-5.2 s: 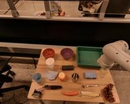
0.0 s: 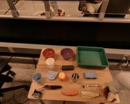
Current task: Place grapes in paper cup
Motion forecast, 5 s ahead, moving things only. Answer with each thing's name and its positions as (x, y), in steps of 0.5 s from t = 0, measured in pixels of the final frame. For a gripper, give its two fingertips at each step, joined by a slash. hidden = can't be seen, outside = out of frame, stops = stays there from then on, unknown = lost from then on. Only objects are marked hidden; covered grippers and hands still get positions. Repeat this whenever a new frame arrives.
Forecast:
bunch of red grapes: (109, 94) (107, 92) (104, 90) (102, 88) (100, 86) (97, 84) (95, 82) (92, 81) (90, 79) (88, 77) (85, 75)
robot's right gripper: (109, 99)/(105, 84) (109, 97)/(106, 88) (108, 95)/(107, 92) (109, 97)/(107, 90) (105, 92)/(104, 89) (106, 88)/(105, 87) (105, 85)/(105, 83) (102, 81)/(101, 80) (97, 76)/(96, 75) (90, 73)/(89, 71) (84, 71)/(83, 70)

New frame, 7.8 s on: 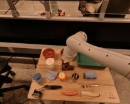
bunch of red grapes: (66, 65) (64, 62) (63, 59) (60, 59) (56, 59) (52, 58) (50, 57) (48, 56) (47, 56) stops
robot's right gripper: (64, 61)/(63, 60) (63, 58)/(62, 57) (62, 56)/(61, 55) (58, 56)/(57, 54) (53, 56)/(52, 55) (50, 55)/(49, 54) (47, 54)/(46, 53) (45, 53)/(44, 52) stops

